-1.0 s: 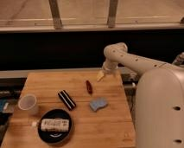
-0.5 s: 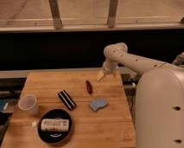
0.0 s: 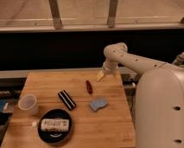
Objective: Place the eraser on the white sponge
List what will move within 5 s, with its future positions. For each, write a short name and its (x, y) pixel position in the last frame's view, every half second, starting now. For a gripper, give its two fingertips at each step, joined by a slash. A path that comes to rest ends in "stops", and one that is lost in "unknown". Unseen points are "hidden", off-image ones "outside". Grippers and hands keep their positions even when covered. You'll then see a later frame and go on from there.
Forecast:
robot's right gripper: (97, 81)/(111, 77) (97, 81)/(111, 77) (97, 81)/(111, 77) (90, 81)/(103, 75) (71, 87)/(83, 78) (69, 89)/(80, 79) (67, 93)/(78, 83) (62, 95)/(72, 84) (59, 98)/(69, 86) (58, 99)/(68, 88) (57, 102)/(67, 91)

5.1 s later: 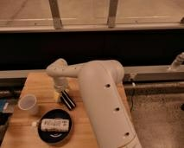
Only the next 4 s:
black eraser with white stripes: (67, 100) (69, 98) (71, 96) (77, 91) (87, 89) (96, 94) (99, 99) (99, 103) (100, 104)
robot's right gripper: (57, 102)/(67, 91) (61, 100)/(66, 95) (65, 95)/(66, 95) (71, 85)/(72, 84) (83, 82)/(84, 81) (92, 86)/(93, 86) (94, 94)/(95, 93) (92, 98)/(98, 96) (89, 100)/(103, 94)

